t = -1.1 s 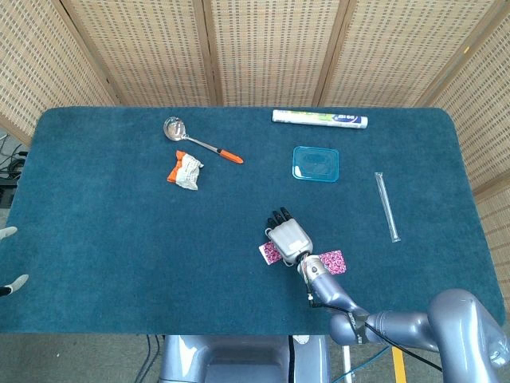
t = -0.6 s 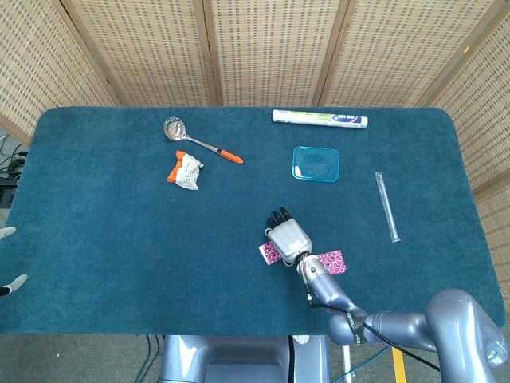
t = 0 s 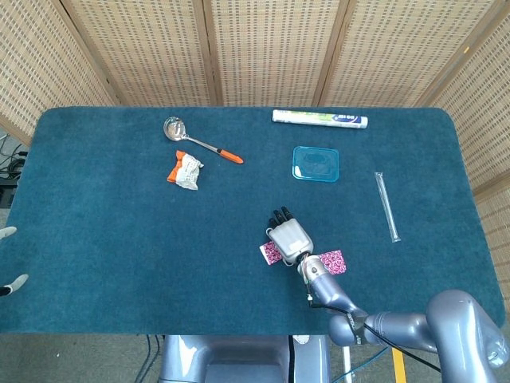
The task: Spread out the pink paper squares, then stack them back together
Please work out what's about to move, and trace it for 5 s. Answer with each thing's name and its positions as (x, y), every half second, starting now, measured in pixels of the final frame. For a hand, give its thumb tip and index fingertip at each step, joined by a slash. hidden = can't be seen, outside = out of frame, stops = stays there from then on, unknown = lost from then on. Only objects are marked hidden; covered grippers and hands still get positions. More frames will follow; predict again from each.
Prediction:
pink patterned paper square: (277, 251) (283, 248) (304, 241) (321, 250) (327, 257) (328, 262) stops
left robot hand: (27, 276)/(16, 229) (27, 275)/(16, 228) (31, 274)/(20, 227) (33, 274)/(23, 227) (37, 274)/(28, 227) (38, 274)/(29, 227) (37, 274)/(28, 227) (36, 274)/(26, 227) (34, 274)/(23, 227) (34, 275)/(22, 228) (38, 278)/(28, 231)
right robot hand: (286, 260)/(269, 235) (292, 257)/(275, 231) (312, 251)/(297, 224) (330, 260)/(316, 232) (337, 268)/(324, 239) (339, 272)/(327, 243) (338, 272)/(326, 242) (336, 269)/(324, 237) (339, 253)/(329, 222) (361, 242)/(357, 212) (397, 246)/(398, 216)

